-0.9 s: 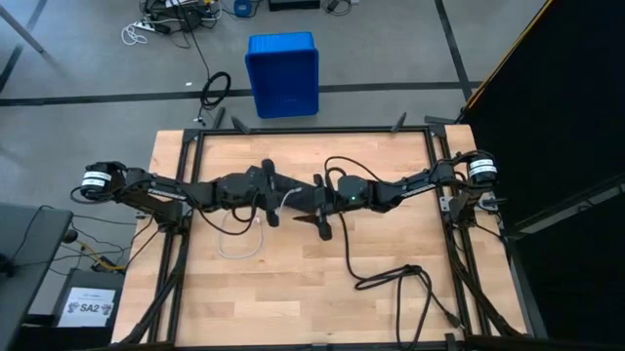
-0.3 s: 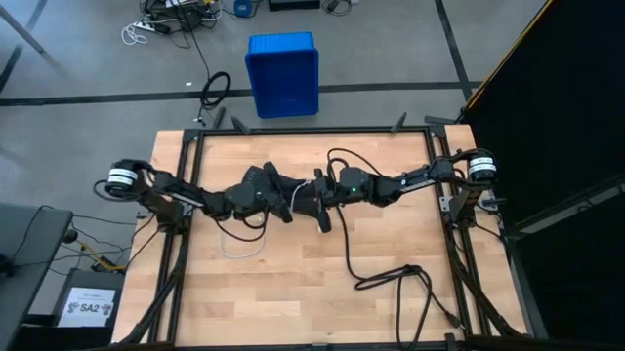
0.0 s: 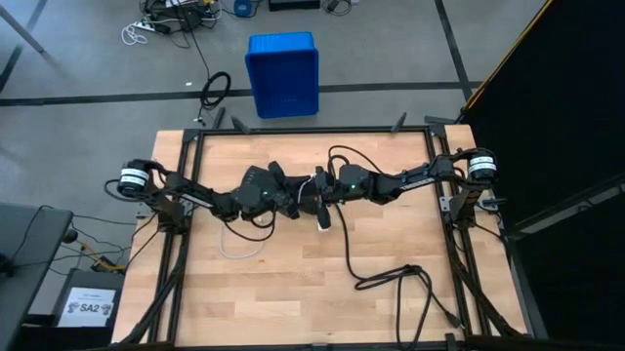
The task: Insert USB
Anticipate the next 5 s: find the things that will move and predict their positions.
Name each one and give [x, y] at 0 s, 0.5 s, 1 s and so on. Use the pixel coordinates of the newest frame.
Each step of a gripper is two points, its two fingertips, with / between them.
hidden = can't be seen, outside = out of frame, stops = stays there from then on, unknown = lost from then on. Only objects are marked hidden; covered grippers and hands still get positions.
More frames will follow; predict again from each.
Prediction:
robot's left gripper: [311, 179]/[311, 179] [310, 180]/[310, 181] [297, 176]/[300, 185] [279, 183]/[283, 195] [276, 191]/[280, 203] [277, 194]/[280, 207] [282, 191]/[284, 205] [263, 173]/[263, 174] [244, 188]/[244, 188] [246, 200]/[246, 200] [247, 202]/[247, 202]
robot's right gripper: [293, 206]/[292, 196] [294, 204]/[294, 204] [295, 203]/[295, 203] [298, 206]/[298, 206] [310, 213]/[310, 211] [312, 224]/[311, 211] [324, 192]/[325, 177] [351, 180]/[351, 177] [379, 184]/[379, 184] [380, 191]/[380, 190] [380, 189]/[380, 189]

